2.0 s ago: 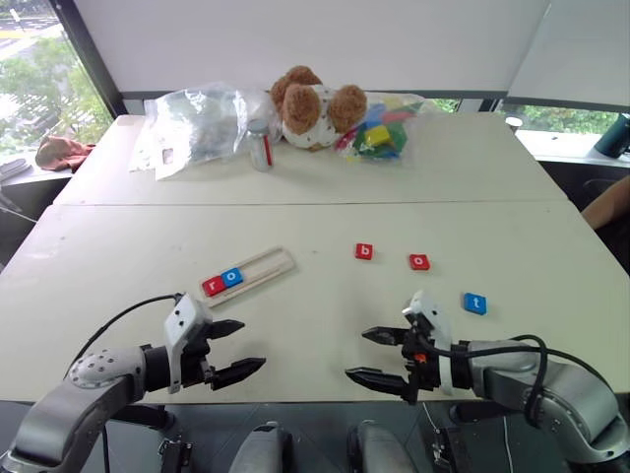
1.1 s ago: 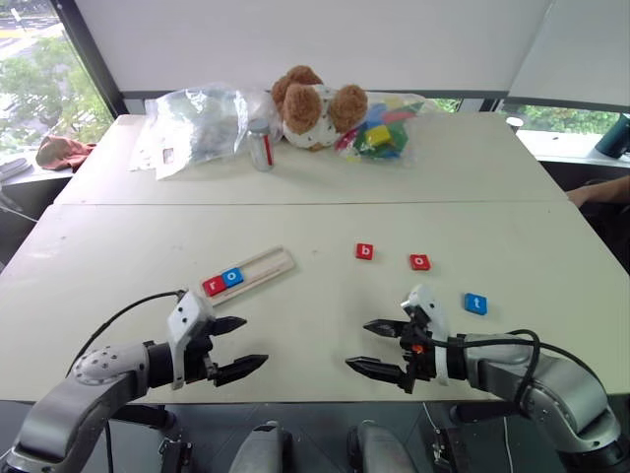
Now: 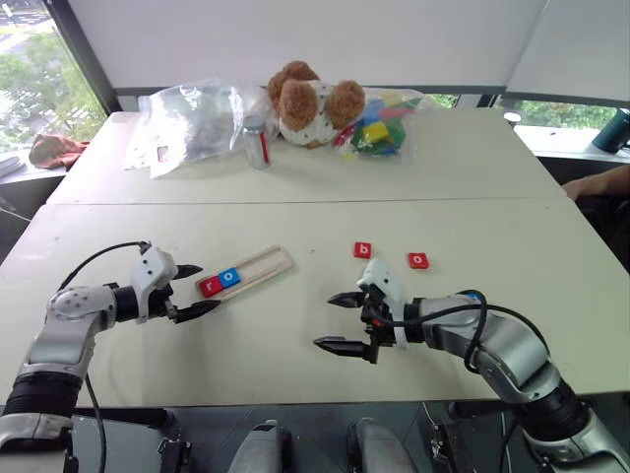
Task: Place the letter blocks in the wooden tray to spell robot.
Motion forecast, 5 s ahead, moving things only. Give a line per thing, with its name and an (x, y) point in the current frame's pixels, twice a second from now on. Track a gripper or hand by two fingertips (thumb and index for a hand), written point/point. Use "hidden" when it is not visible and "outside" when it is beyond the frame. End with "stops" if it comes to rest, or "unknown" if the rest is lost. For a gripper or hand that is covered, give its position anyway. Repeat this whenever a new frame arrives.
wooden tray: (247, 277) (249, 277) (279, 286) (309, 294) (330, 301) stops
red letter r block: (214, 286) (216, 286) (244, 289) (273, 292) (293, 296) stops
blue letter o block: (231, 277) (233, 277) (263, 284) (292, 290) (313, 296) stops
red letter b block: (364, 251) (364, 251) (361, 251) (358, 251) (356, 250) (356, 250) (353, 249) (379, 271) (410, 296) (422, 307) (423, 308)
blue letter t block: (475, 304) (475, 304) hidden hidden hidden hidden (464, 298) hidden hidden hidden hidden
left gripper: (204, 269)/(222, 302) (211, 270)/(227, 303) (242, 275)/(253, 308) (274, 279)/(278, 313) (295, 282)/(294, 318) (256, 266)/(259, 308) (252, 251)/(266, 293) (271, 260)/(281, 304) (294, 271)/(298, 318) (298, 271)/(300, 319) (289, 268)/(291, 315)
right gripper: (327, 301)/(313, 341) (330, 301)/(316, 341) (364, 283)/(341, 313) (398, 265)/(366, 285) (415, 247)/(376, 259) (372, 246)/(335, 255) (364, 246)/(337, 249) (389, 267)/(365, 268) (420, 291)/(390, 292) (430, 292)/(395, 308) (424, 289)/(406, 326)
person's hand: (563, 187)/(571, 200) (566, 192)/(574, 205) (562, 191)/(570, 204) (557, 189)/(566, 203) (557, 190)/(566, 204) (566, 200)/(575, 217) (573, 218)/(578, 227) (563, 203)/(569, 213) (554, 190)/(561, 200) (555, 189)/(563, 199) (559, 193)/(569, 206)

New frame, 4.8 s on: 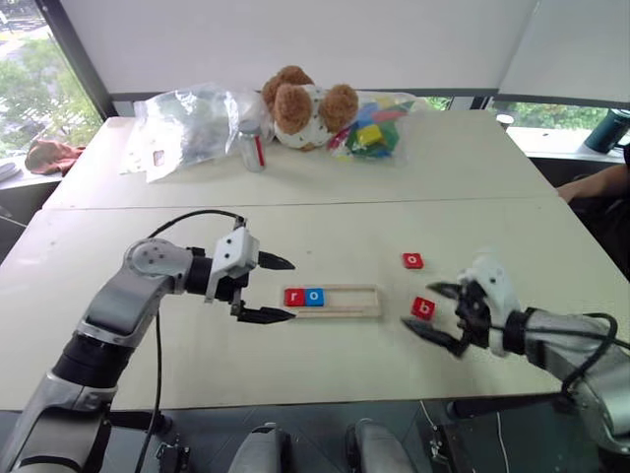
red letter b block: (423, 308) (423, 308) (420, 306) (390, 301) (361, 296) (336, 293) (335, 296) (333, 294) stops
left gripper: (295, 267)/(296, 315) (282, 268)/(285, 315) (275, 266)/(281, 311) (269, 269)/(276, 314) (263, 272)/(271, 316) (259, 275)/(267, 318) (261, 273)/(271, 317) (264, 271)/(273, 313) (271, 267)/(281, 311) (288, 263)/(296, 309) (304, 259)/(312, 306)
right gripper: (426, 286)/(401, 319) (421, 293)/(411, 333) (417, 297)/(411, 315) (387, 291)/(382, 311) (356, 286)/(354, 307) (331, 283)/(331, 305) (326, 277)/(327, 310) (328, 264)/(328, 305) (345, 259)/(341, 294) (384, 258)/(368, 277) (422, 257)/(396, 260)
person's hand: (557, 191)/(566, 203) (560, 195)/(572, 210) (569, 208)/(582, 227) stops

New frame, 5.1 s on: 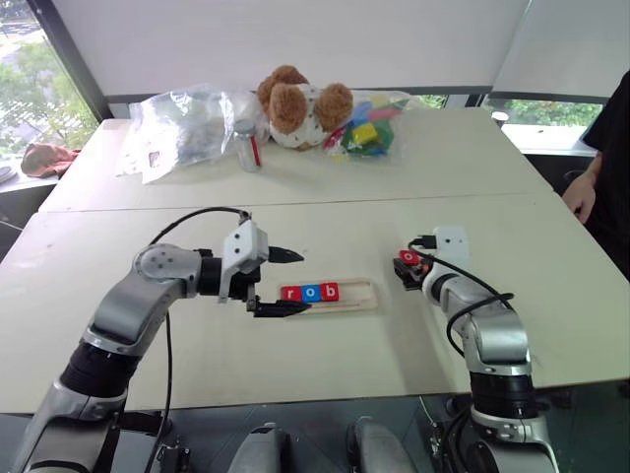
red letter o block: (408, 257) (412, 276) (413, 293) (411, 296) (413, 296) (411, 292) (367, 292) (355, 287) (349, 290) stops
left gripper: (304, 259)/(312, 305) (308, 268)/(314, 316) (313, 275)/(316, 324) (303, 270)/(307, 316) (292, 272)/(298, 318) (286, 270)/(294, 317) (274, 272)/(281, 317) (273, 271)/(281, 315) (275, 271)/(283, 314) (277, 268)/(285, 312) (289, 268)/(296, 315)
right gripper: (420, 256)/(395, 259) (423, 275)/(400, 276) (427, 286)/(396, 288) (428, 248)/(390, 266) (412, 271)/(403, 305) (407, 281)/(404, 305) (363, 282)/(364, 304) (349, 277)/(352, 298) (344, 279)/(346, 301) (339, 267)/(345, 308) (377, 252)/(368, 280)

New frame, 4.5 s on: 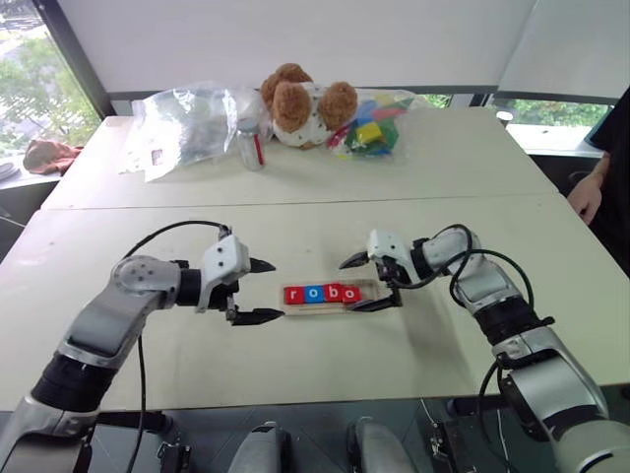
blue letter t block: hidden hidden hidden (468, 299) (463, 296) (451, 287) (425, 283) (416, 285) (417, 285) (415, 286) (384, 287)
left gripper: (277, 268)/(285, 312) (289, 268)/(296, 315) (301, 269)/(307, 317) (321, 276)/(325, 328) (329, 276)/(332, 327) (325, 274)/(328, 324) (315, 274)/(319, 322) (295, 272)/(300, 316) (274, 284)/(278, 329) (263, 286)/(269, 331) (270, 276)/(276, 322)
right gripper: (339, 267)/(345, 308) (377, 252)/(368, 280) (415, 237)/(390, 252) (481, 245)/(441, 247) (476, 279)/(442, 280) (463, 285)/(437, 284) (437, 280)/(413, 281) (422, 254)/(394, 276) (414, 261)/(408, 298) (409, 274)/(409, 299) (378, 277)/(379, 299)

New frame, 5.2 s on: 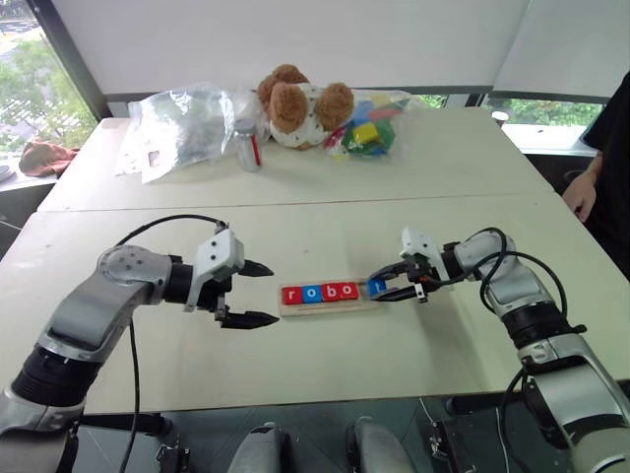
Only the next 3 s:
blue letter t block: (376, 287) (371, 288) (367, 290) stops
left gripper: (275, 274)/(280, 318) (277, 275)/(282, 319) (279, 275)/(285, 320) (282, 277)/(288, 321) (261, 280)/(272, 320) (241, 283)/(256, 319) (217, 288)/(240, 317)
right gripper: (369, 277)/(371, 300) (362, 271)/(364, 300) (355, 265)/(358, 301) (350, 265)/(355, 306) (371, 254)/(368, 294) (391, 244)/(380, 281) (422, 252)/(402, 282)

